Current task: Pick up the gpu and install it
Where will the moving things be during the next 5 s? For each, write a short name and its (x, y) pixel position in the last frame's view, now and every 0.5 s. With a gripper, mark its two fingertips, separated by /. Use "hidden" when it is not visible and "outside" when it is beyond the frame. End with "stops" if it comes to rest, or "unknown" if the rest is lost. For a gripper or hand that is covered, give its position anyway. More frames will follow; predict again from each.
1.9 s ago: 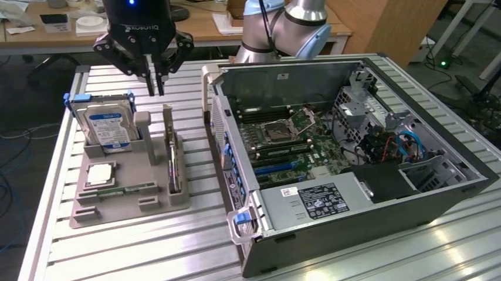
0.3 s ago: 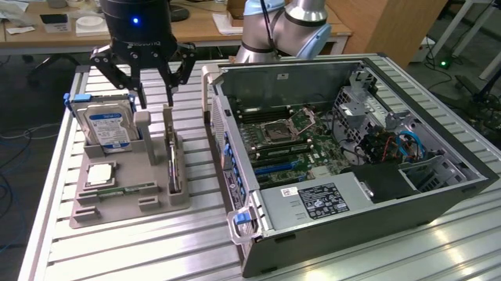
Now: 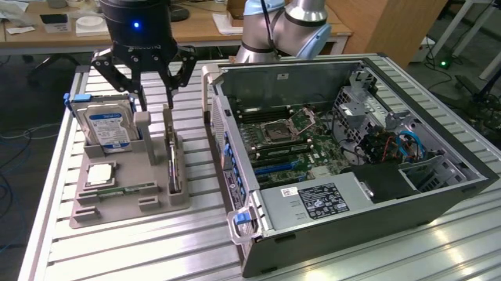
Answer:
gripper: (170, 106)/(146, 108) (170, 108)/(146, 110) (170, 111)/(147, 113) (170, 113)/(147, 115) (171, 114)/(147, 117) (171, 116)/(148, 119) (171, 118)/(148, 121) (172, 121)/(149, 123) (172, 123)/(149, 125) (172, 125)/(150, 127) (173, 127)/(150, 130)

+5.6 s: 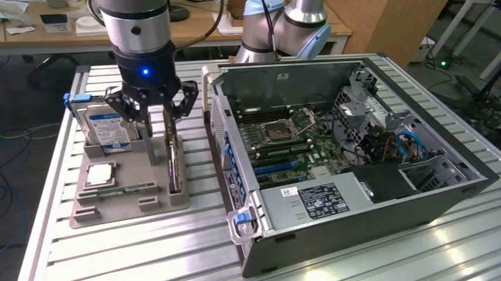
gripper: (173, 131)/(151, 134) (174, 133)/(152, 136) (176, 134)/(155, 137) (180, 137)/(158, 139) (180, 141)/(158, 144) (180, 144)/(159, 146) (180, 147)/(159, 150) (180, 150)/(160, 153) (181, 154)/(161, 156) (181, 157)/(161, 159) (182, 159)/(162, 161)

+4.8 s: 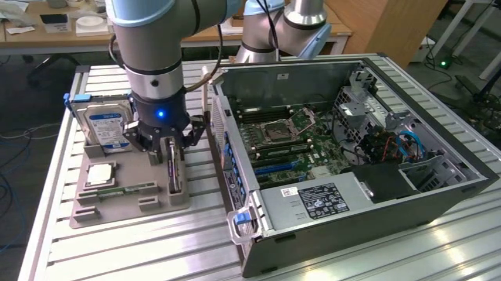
gripper: (182, 158)/(162, 160) (182, 160)/(162, 163) (182, 163)/(163, 165) (183, 163)/(163, 166) (183, 166)/(164, 169) (181, 167)/(166, 169) stops

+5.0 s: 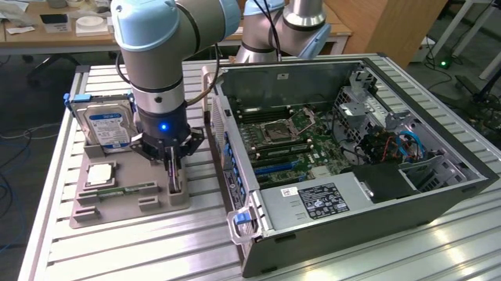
graphics card: (173, 160) (173, 160) (173, 160) (173, 160) (173, 159) (172, 156) (170, 150) (168, 144) (167, 136) (166, 128) (164, 120)
gripper: (179, 167)/(168, 168) (178, 167)/(169, 168) (178, 167)/(169, 168) (178, 167)/(169, 168) (178, 167)/(169, 168) (177, 163)/(168, 164) (176, 157)/(167, 158) (175, 150)/(165, 151) (174, 143)/(164, 144) (173, 135)/(162, 136) (172, 126)/(161, 127)

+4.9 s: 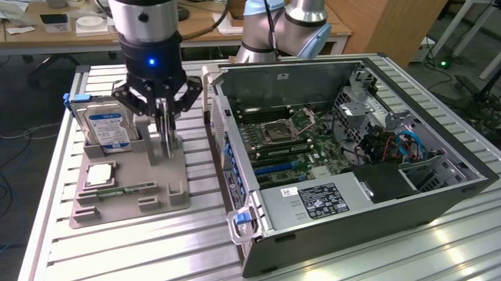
graphics card: (164, 122) (163, 112) (161, 101) (159, 90) (157, 79) (156, 68) (154, 58) (154, 56) (155, 59) (169, 58) (183, 58)
gripper: (172, 128)/(161, 129) (171, 119)/(159, 120) (169, 109)/(157, 110) (167, 98)/(155, 99) (166, 87)/(153, 87) (164, 74)/(151, 75) (162, 65)/(149, 65) (162, 65)/(149, 66) (164, 68)/(150, 68) (175, 67)/(162, 68) (189, 67)/(176, 67)

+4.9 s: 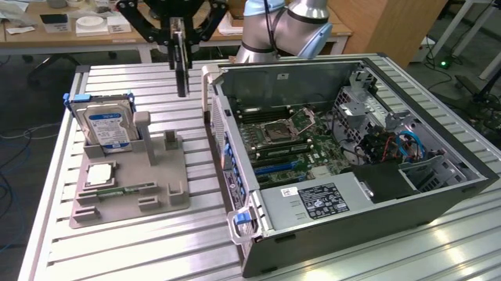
graphics card: (181, 58) (191, 58) (202, 58) (213, 58) (224, 58) (236, 58) (248, 59) (257, 60) (266, 60) (273, 60) (280, 61)
gripper: (187, 67)/(174, 67) (197, 67)/(185, 67) (206, 67)/(194, 67) (216, 67)/(204, 67) (228, 66)/(216, 67) (239, 66)/(227, 67) (248, 66)/(237, 67) (256, 67)/(245, 67) (265, 67)/(254, 67) (271, 67)/(260, 67) (277, 67)/(266, 68)

